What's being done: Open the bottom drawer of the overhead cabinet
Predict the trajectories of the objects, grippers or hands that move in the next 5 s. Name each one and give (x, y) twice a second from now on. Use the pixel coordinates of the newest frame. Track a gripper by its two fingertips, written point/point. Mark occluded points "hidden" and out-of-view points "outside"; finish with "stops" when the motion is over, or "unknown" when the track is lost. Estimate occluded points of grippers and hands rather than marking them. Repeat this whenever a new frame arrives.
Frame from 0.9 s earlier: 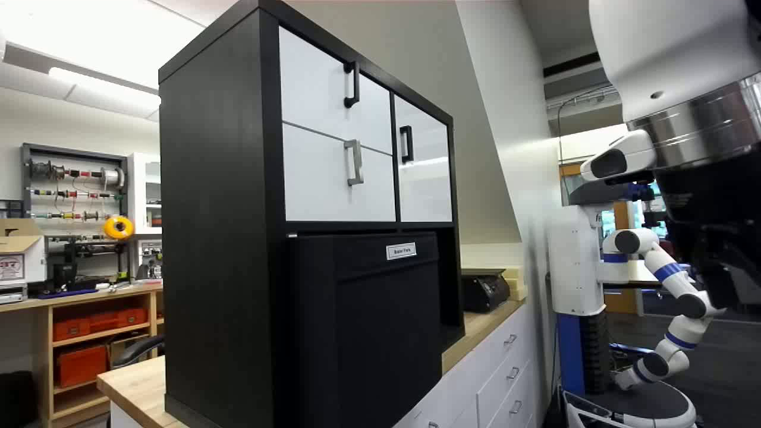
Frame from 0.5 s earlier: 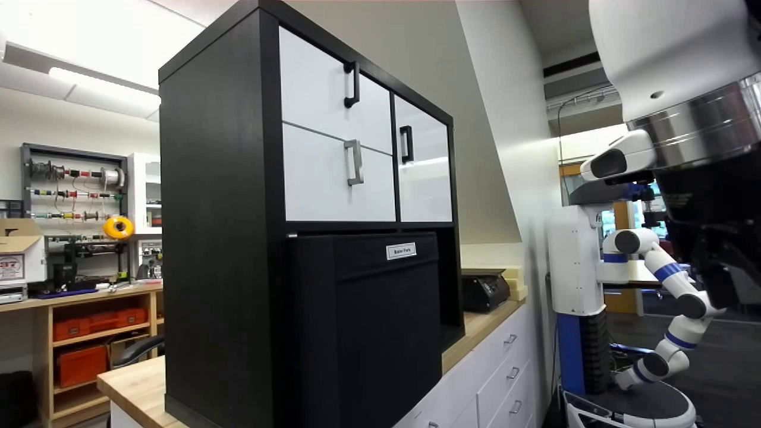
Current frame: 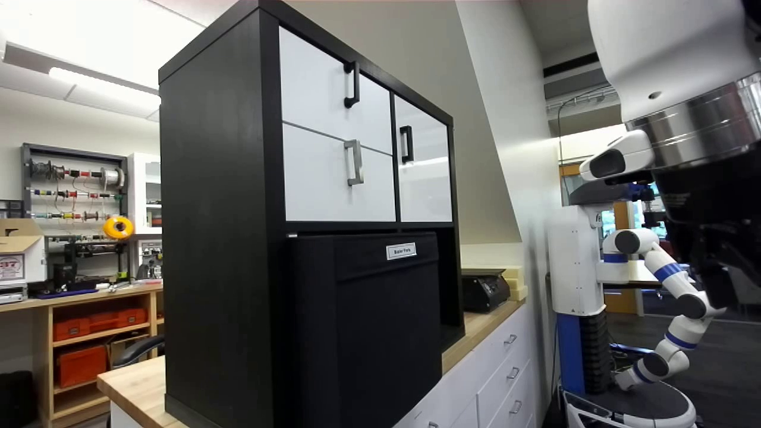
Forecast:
gripper: (725, 307)/outside (687, 302)/(760, 342) (619, 278)/(654, 302) (567, 235)/(576, 244) (530, 201)/(528, 202) (530, 203)/(527, 204) (507, 194)/(497, 196) (468, 182)/(453, 183) (435, 177)/(415, 178) (409, 173)/(386, 173) (387, 169)/(363, 168)

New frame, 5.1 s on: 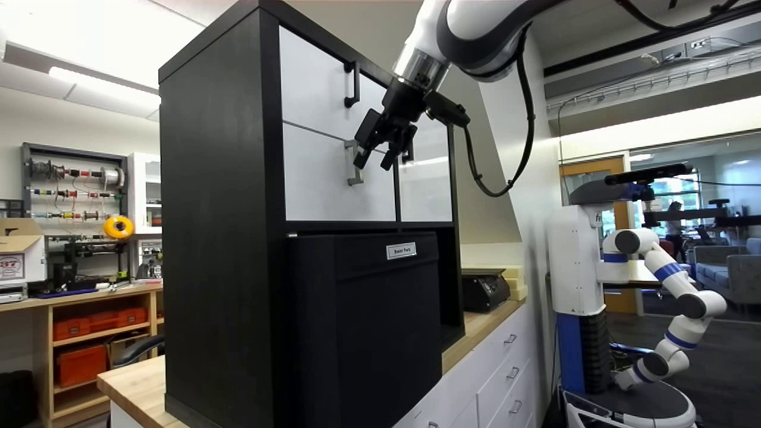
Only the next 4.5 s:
white drawer with silver handle: (340, 176) (340, 176) (340, 176) (340, 176) (341, 176) (347, 173) (359, 169) (371, 164) (382, 160) (389, 158)
gripper: (383, 169)/(359, 168) (370, 174)/(352, 174) (361, 180)/(355, 181) (360, 181)/(356, 181) (362, 180)/(358, 180) (375, 177)/(372, 176) (398, 172)/(395, 172) (422, 168)/(418, 168) (444, 164)/(441, 164) (466, 188)/(461, 189)

